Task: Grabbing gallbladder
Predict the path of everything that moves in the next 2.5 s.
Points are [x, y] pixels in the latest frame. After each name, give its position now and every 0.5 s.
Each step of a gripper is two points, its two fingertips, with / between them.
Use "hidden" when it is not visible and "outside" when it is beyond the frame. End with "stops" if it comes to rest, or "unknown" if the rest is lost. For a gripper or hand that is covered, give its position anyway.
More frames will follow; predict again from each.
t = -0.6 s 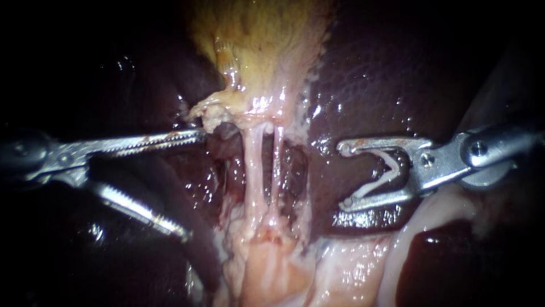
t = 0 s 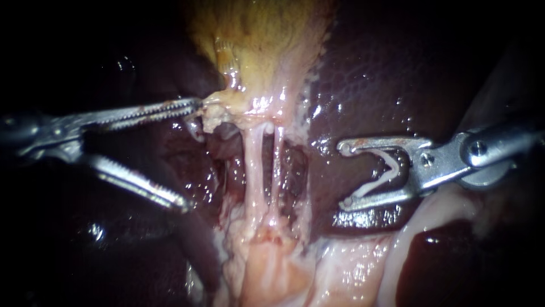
left gripper: [200, 105]/[190, 207] [210, 104]/[204, 170] [220, 103]/[218, 133] [221, 99]/[221, 108] [206, 92]/[206, 100] [191, 84]/[191, 93]

